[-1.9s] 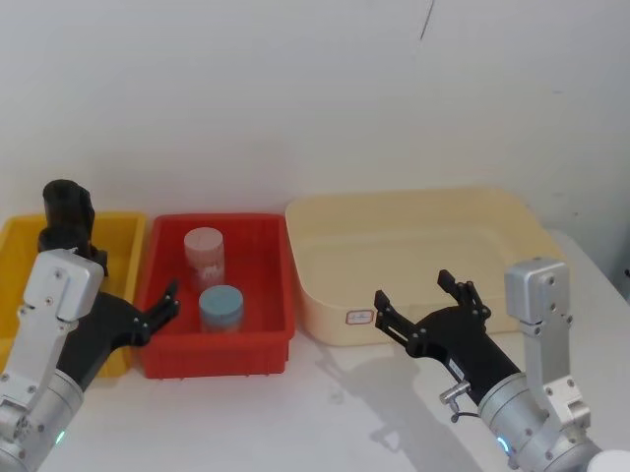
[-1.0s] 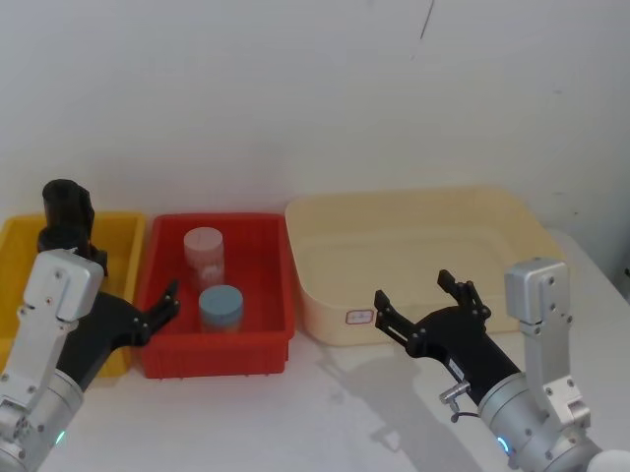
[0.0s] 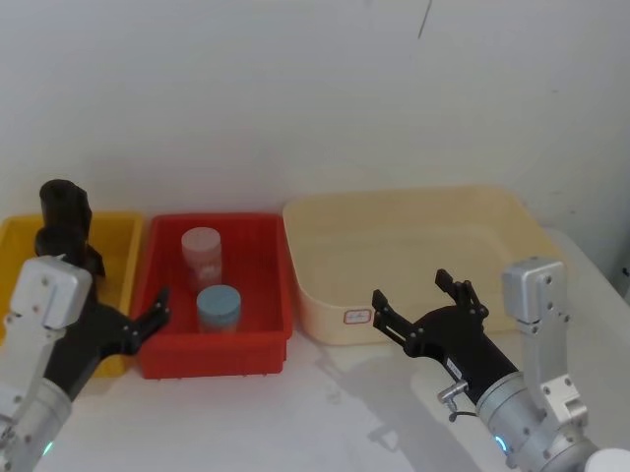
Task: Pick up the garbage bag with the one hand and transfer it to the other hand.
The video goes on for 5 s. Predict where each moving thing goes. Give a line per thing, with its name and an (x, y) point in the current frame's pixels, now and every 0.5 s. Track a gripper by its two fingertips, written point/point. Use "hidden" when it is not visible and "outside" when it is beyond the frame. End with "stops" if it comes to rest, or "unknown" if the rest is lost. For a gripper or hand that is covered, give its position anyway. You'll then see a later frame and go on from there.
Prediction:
black garbage bag roll: (69, 285) (69, 285) (69, 285) (69, 285) (71, 284) (77, 281) (82, 283) (92, 284) (98, 271) (130, 223) (167, 170)
robot's left gripper: (101, 259)/(169, 288) (47, 286)/(120, 307) (0, 286)/(75, 299) (1, 269)/(73, 281) (15, 255)/(83, 270) (55, 242)/(117, 262) (84, 239)/(141, 260) (103, 242)/(137, 255) (110, 229)/(138, 241) (116, 148)/(141, 161) (164, 91)/(188, 104)

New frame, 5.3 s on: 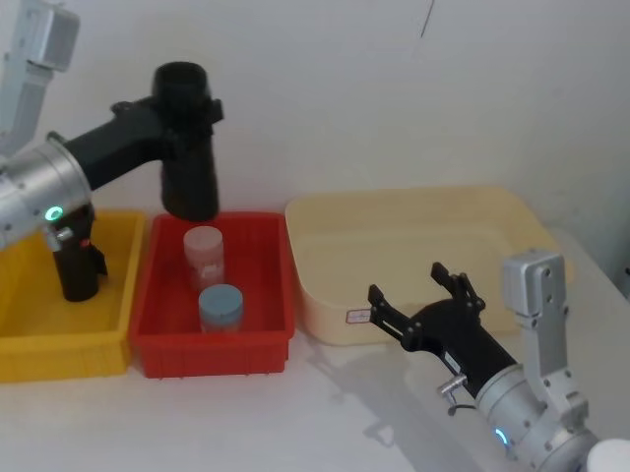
black garbage bag roll: (186, 142) (246, 169) (279, 183) (293, 188) (302, 193) (302, 197) (299, 197) (299, 197) (303, 194) (308, 187) (316, 183)
robot's left gripper: (201, 93)/(223, 104) (268, 124)/(287, 133) (296, 135)/(315, 144) (315, 140)/(333, 150) (328, 146)/(345, 156) (332, 147)/(349, 157) (334, 147)/(350, 157) (331, 146)/(356, 161) (324, 142)/(362, 166) (324, 142)/(362, 166) (311, 141)/(351, 163)
robot's right gripper: (368, 284)/(429, 261) (316, 252)/(375, 216) (281, 245)/(338, 202) (273, 238)/(329, 196) (259, 224)/(315, 187) (258, 209)/(299, 185) (261, 203)/(292, 186) (263, 203)/(294, 186) (270, 199)/(301, 182) (275, 190)/(305, 174) (281, 178)/(311, 162)

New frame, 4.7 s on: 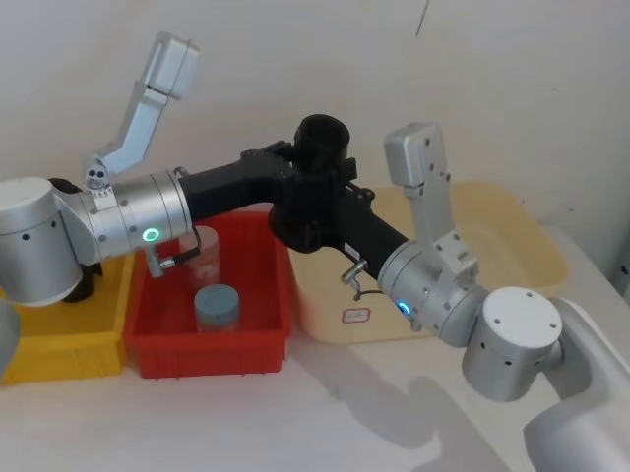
black garbage bag roll: (310, 185) (320, 181) (331, 187) (342, 216) (354, 246) (391, 271) (407, 280) stops
robot's left gripper: (323, 142)/(361, 165) (296, 140)/(338, 161) (253, 141)/(299, 155) (234, 152)/(280, 162) (223, 160)/(269, 168) (220, 163)/(266, 169) (219, 163)/(265, 170) (219, 164)/(265, 170) (212, 163)/(259, 170) (166, 158)/(221, 165) (124, 156)/(184, 162)
robot's right gripper: (278, 183)/(307, 168) (285, 179)/(314, 163) (297, 185)/(325, 170) (315, 180)/(343, 166) (320, 176)/(361, 158) (318, 176)/(371, 155) (301, 169)/(353, 142) (254, 203)/(301, 166) (191, 259)/(237, 214) (169, 270)/(216, 226) (176, 272)/(223, 231)

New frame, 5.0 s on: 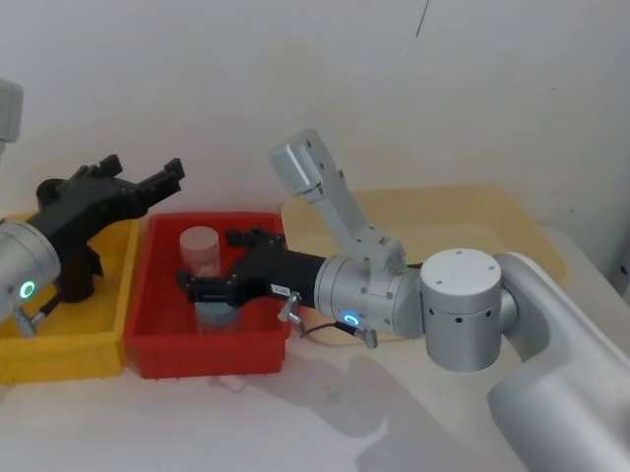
jar with blue lid: (219, 316) (219, 316) (219, 316) (219, 316) (219, 316) (219, 316) (223, 314) (225, 312) (225, 310) (227, 300) (240, 257)
robot's left gripper: (124, 156)/(184, 162) (106, 158)/(168, 164) (101, 158)/(164, 164) stops
robot's right gripper: (176, 272)/(223, 231) (183, 278)/(227, 236) (187, 286)/(227, 239) (182, 286)/(220, 239) (178, 289)/(215, 244) (182, 300)/(216, 254) (199, 307)/(231, 261) (204, 315)/(234, 270) (203, 313)/(229, 274) (206, 310)/(226, 280) (210, 272)/(233, 244)

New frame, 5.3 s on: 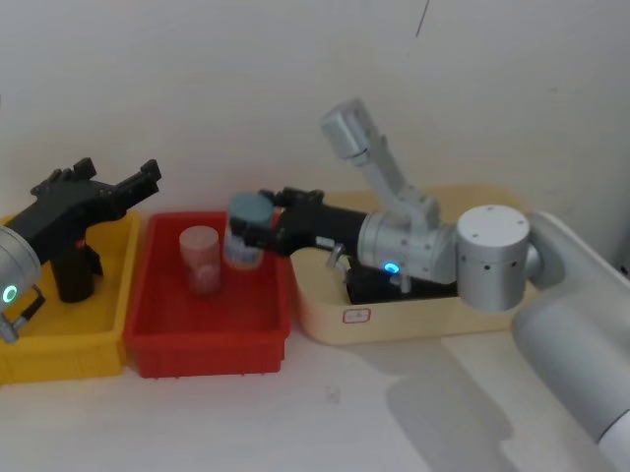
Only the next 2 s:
jar with blue lid: (248, 231) (305, 221) (332, 248) (335, 257) (337, 257)
robot's right gripper: (231, 219)/(256, 193) (292, 160)/(321, 139) (322, 157)/(367, 128) (263, 197)/(310, 164) (200, 249)/(249, 211)

